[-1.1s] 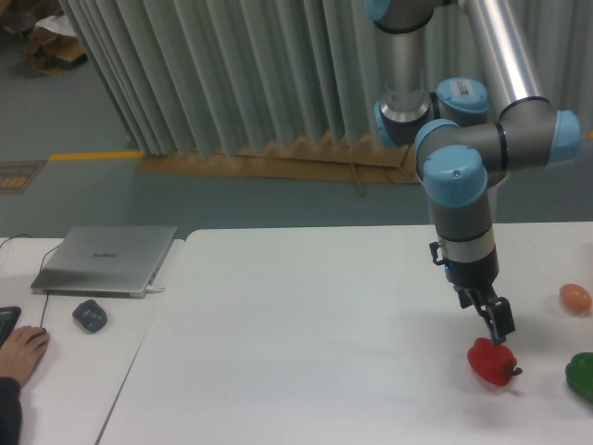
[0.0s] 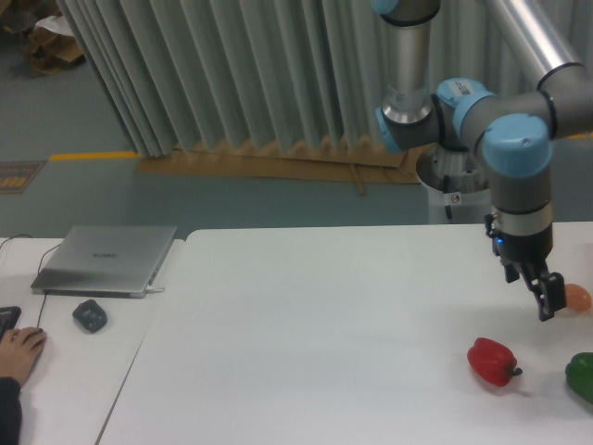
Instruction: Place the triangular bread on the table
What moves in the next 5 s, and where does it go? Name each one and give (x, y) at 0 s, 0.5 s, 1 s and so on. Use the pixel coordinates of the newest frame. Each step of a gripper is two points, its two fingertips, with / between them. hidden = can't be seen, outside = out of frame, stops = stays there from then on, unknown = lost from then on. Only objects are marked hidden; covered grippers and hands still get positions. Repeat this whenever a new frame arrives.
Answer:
gripper: (550, 313)/(519, 278) (584, 295)/(555, 259) outside outside outside outside outside outside outside outside outside

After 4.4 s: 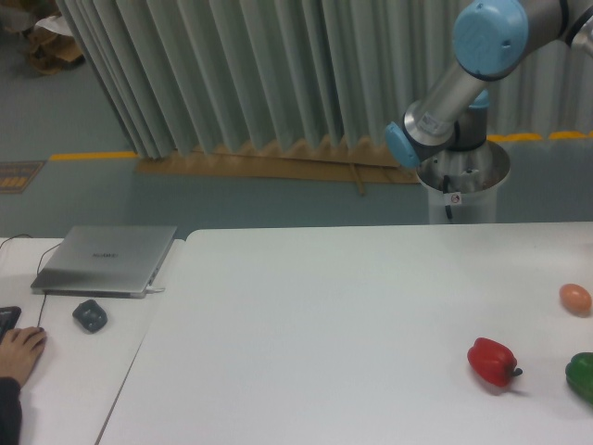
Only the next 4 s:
triangular bread: hidden hidden hidden hidden hidden (485, 325) (440, 316) (408, 306) (396, 296)
gripper: outside outside outside outside (587, 301)/(567, 289) (507, 313)/(489, 301) (456, 305)/(443, 292) (430, 299)/(416, 283) (441, 304)/(413, 272)

